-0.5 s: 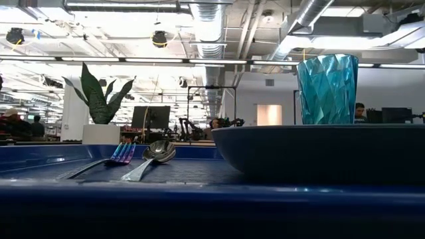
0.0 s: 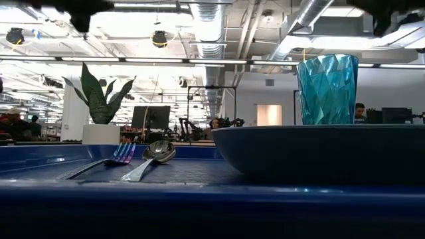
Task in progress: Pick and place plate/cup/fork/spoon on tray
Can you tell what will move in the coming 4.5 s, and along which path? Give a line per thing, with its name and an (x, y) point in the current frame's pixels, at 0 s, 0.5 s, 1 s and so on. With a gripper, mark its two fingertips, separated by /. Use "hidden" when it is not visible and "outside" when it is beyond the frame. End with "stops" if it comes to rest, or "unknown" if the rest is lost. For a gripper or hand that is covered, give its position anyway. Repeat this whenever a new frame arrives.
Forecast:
robot's left gripper: (115, 3)/outside (119, 65)/(118, 57) (119, 63)/(119, 56) (119, 71)/(119, 64) stops
robot's right gripper: outside (325, 58)/(325, 66) (324, 70)/(326, 77) stops

